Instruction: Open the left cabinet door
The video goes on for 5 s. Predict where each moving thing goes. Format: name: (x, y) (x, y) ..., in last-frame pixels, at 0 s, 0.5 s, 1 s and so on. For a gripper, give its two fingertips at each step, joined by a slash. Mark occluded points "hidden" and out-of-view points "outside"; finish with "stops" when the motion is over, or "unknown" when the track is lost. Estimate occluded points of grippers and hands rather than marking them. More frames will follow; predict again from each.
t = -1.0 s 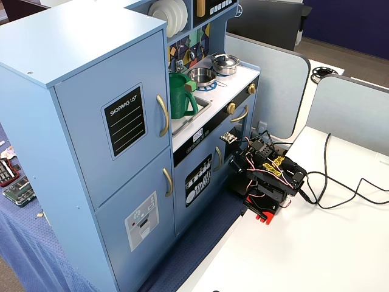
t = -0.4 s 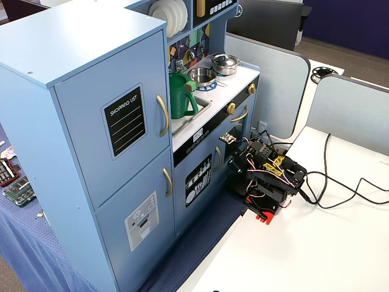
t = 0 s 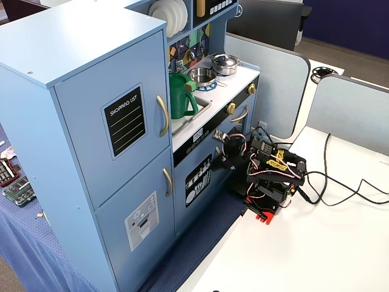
blue cabinet door with shopping list: (122, 118) (122, 118) (122, 118) (127, 121) (130, 123) (130, 123) (137, 128) (144, 138) stops
black robot gripper: (210, 163)/(213, 171) (183, 124)/(181, 134) (171, 117)/(170, 129) (174, 121)/(176, 135) (178, 118)/(180, 132) (181, 107)/(180, 118) (182, 118)/(182, 129) (194, 137)/(196, 148) (194, 139)/(196, 148) (203, 149)/(205, 156) (215, 162)/(217, 168)

